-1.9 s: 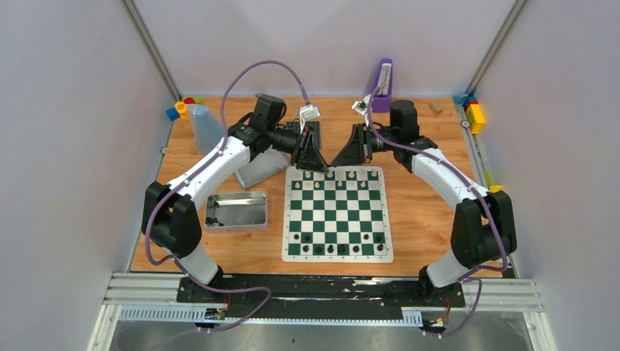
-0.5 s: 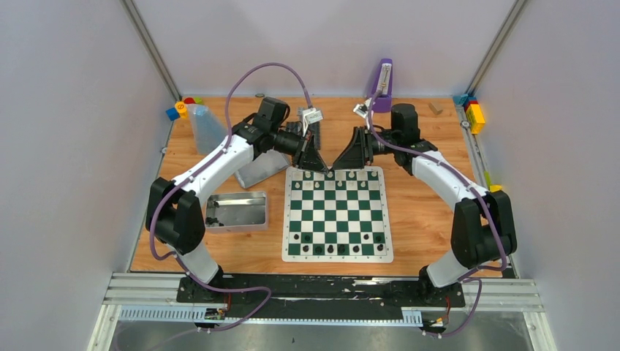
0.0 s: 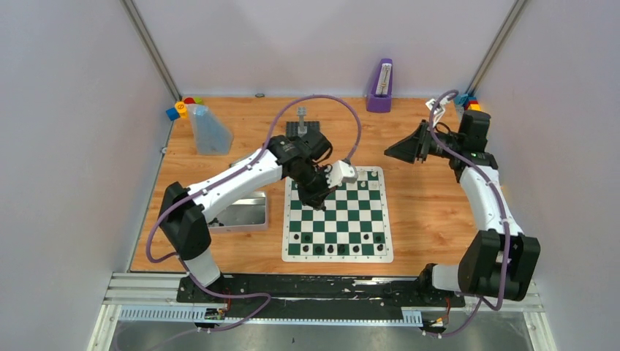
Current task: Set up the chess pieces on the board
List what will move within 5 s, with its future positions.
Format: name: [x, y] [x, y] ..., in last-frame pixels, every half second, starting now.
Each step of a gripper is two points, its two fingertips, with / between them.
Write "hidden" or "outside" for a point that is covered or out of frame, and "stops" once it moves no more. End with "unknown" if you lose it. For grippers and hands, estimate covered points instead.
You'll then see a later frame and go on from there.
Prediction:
robot's left gripper: [319, 207]/[319, 207] [321, 222]/[321, 222] [320, 233]/[320, 233] [318, 237]/[318, 237] [317, 237]/[317, 237] [315, 237]/[315, 240] [319, 234]/[320, 239] [319, 232]/[320, 242] [312, 218]/[313, 232] [242, 193]/[251, 205] [218, 206]/[230, 215]
robot's right gripper: [384, 151]/[387, 148] [396, 162]/[400, 159] [399, 162]/[404, 159] [399, 163]/[403, 160] stops

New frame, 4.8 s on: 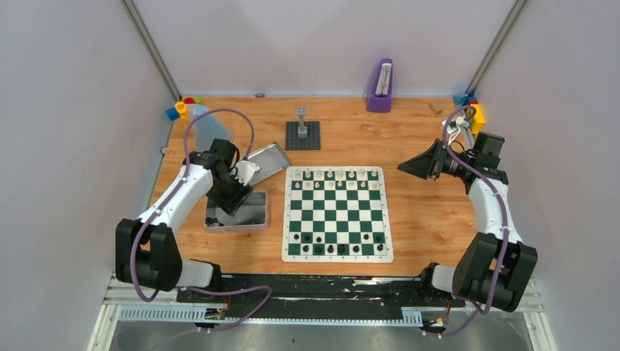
robot's left gripper: [222, 205]/[234, 215] [214, 198]/[225, 206] [213, 200]/[221, 205] [212, 202]/[218, 205] [212, 202]/[218, 205] [210, 202]/[215, 205] [210, 201]/[215, 204] [212, 203]/[216, 206] [211, 198]/[217, 202] [215, 198]/[219, 201] [217, 198]/[218, 199]

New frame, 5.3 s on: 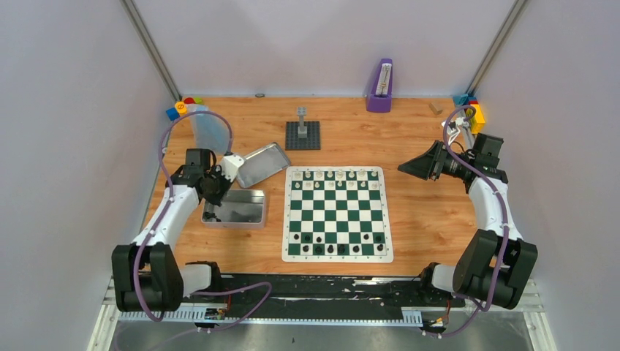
robot's left gripper: [224, 196]/[225, 197] [296, 196]/[296, 197] [331, 226]/[331, 227] [337, 229]/[337, 230] [334, 235]/[334, 236] [333, 239]/[333, 239] [333, 238]/[333, 240] [333, 236]/[332, 241] [332, 228]/[331, 234] [277, 197]/[280, 205] [218, 202]/[227, 211]

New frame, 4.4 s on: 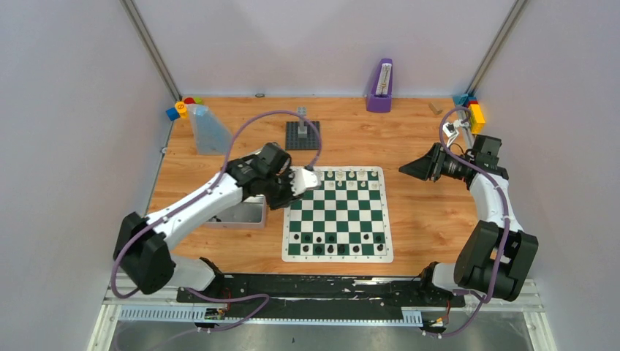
open metal tin: [233, 208] [233, 209] [233, 210] [233, 210] [233, 210] [233, 212] [240, 215] [252, 215] stops
black chess pawn: hidden hidden hidden [208, 218] [208, 218] [209, 217] [218, 209] [237, 202] [243, 204] hidden hidden
robot's left gripper: [287, 199]/[289, 206] [220, 201]/[229, 211] [218, 212]/[228, 221] [214, 213]/[226, 221] [190, 198]/[207, 205] [205, 204]/[211, 206] [223, 191]/[223, 191] [255, 188]/[255, 188] [259, 185]/[261, 192] [246, 195]/[249, 203] [245, 201]/[248, 209]

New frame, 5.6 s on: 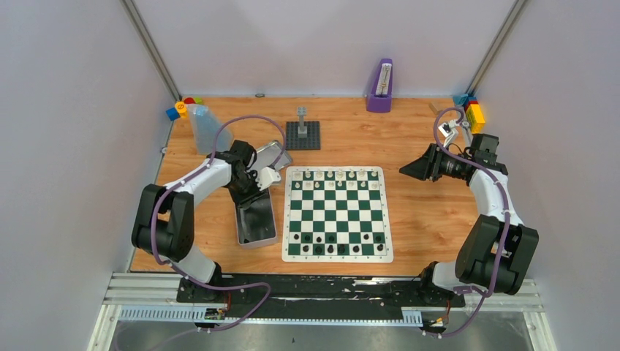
robot's left gripper: [243, 200]/[246, 208] [244, 203]/[245, 205] [252, 196]/[252, 196] [319, 198]/[319, 198] [343, 227]/[343, 227] [347, 237]/[347, 238] [348, 238]/[348, 238] [347, 238]/[346, 238] [347, 234]/[346, 240] [336, 215]/[335, 226] [251, 192]/[256, 202]

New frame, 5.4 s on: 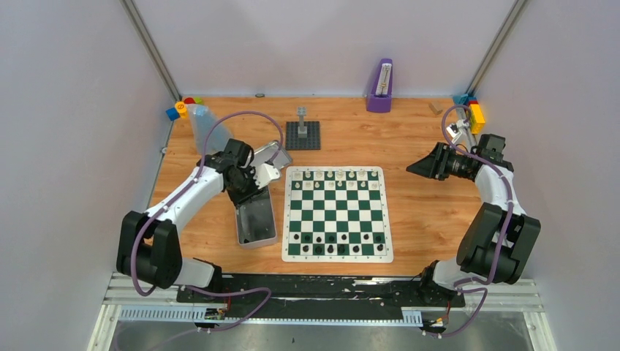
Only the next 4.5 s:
robot's left gripper: [243, 195]/[246, 204] [243, 196]/[245, 205] [241, 199]/[242, 207] [240, 203]/[241, 207] [240, 203]/[240, 205] [239, 203]/[239, 204] [244, 201]/[244, 201] [286, 193]/[286, 193] [353, 215]/[353, 215] [353, 227]/[353, 227]

